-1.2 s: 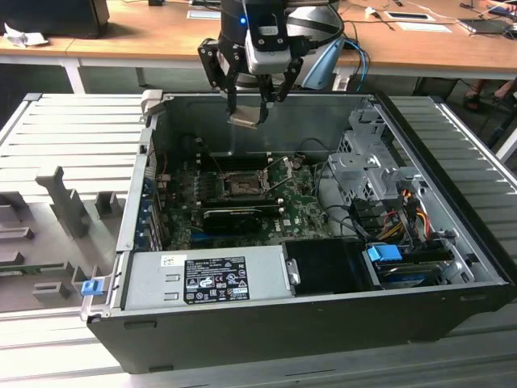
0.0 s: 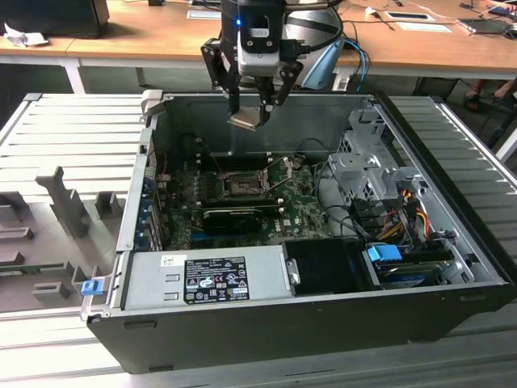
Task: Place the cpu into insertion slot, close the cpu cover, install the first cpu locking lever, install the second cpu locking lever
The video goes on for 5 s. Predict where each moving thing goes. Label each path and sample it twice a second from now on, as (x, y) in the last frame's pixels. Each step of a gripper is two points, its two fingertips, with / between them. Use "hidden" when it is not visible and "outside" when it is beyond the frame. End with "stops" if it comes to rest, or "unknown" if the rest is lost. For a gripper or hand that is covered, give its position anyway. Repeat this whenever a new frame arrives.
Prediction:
gripper: (262, 122)/(236, 113) (262, 123)/(238, 113) (262, 124)/(238, 114) (263, 125)/(239, 114) (263, 126)/(240, 114) (263, 127)/(242, 115) (262, 128)/(243, 115) (262, 129)/(244, 115) stops

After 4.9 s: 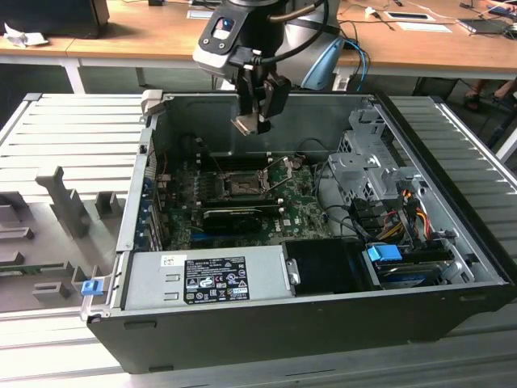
silver CPU chip: (251, 124) (251, 125) (252, 126) (252, 128) (252, 129) (252, 131) (252, 133) (252, 136) (251, 138) stops
gripper: (261, 131)/(247, 116) (261, 133)/(249, 117) (260, 134)/(250, 118) (260, 135)/(250, 119) (260, 136)/(250, 120) (260, 139)/(250, 123) (258, 143)/(251, 127) (258, 145)/(251, 128) (258, 147)/(251, 130) stops

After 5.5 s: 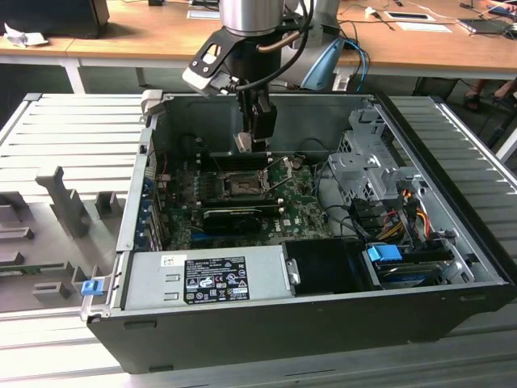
silver CPU chip: (251, 141) (251, 143) (250, 145) (250, 147) (250, 149) (250, 151) (250, 153) (249, 155) (249, 157) stops
gripper: (258, 151)/(250, 134) (258, 152)/(250, 135) (257, 154)/(250, 138) (257, 158)/(250, 141) (257, 159)/(250, 142) (257, 160)/(250, 143) (257, 162)/(250, 145) (257, 163)/(250, 146) (256, 165)/(250, 148) (256, 166)/(249, 150) (256, 170)/(249, 153)

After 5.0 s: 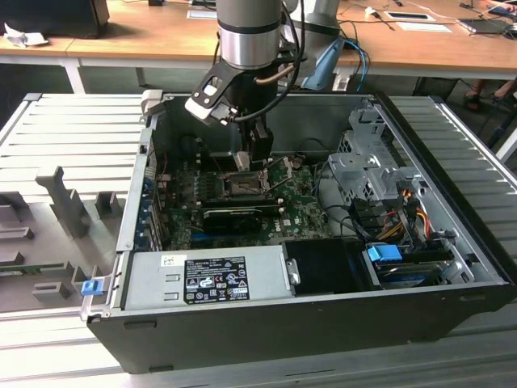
silver CPU chip: (249, 161) (249, 161) (249, 162) (249, 163) (249, 165) (248, 166) (248, 167) (248, 169) stops
gripper: (256, 170)/(249, 153) (255, 171)/(249, 154) (255, 172)/(249, 155) (255, 173)/(249, 156) (255, 175)/(249, 157) (255, 176)/(249, 159) (254, 178)/(249, 160) (254, 179)/(249, 162) (253, 181)/(249, 163) stops

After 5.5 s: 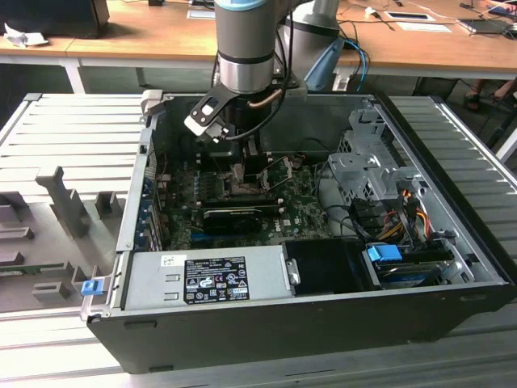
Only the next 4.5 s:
silver CPU chip: (246, 173) (245, 176) (245, 179) (244, 181) stops
gripper: (249, 182)/(246, 166) (248, 185)/(245, 169) (247, 189)/(245, 173) (247, 191)/(244, 175) (247, 192)/(245, 176) (247, 192)/(245, 176) (247, 193)/(245, 177) (247, 193)/(245, 177) (247, 194)/(245, 175) (247, 190)/(245, 175)

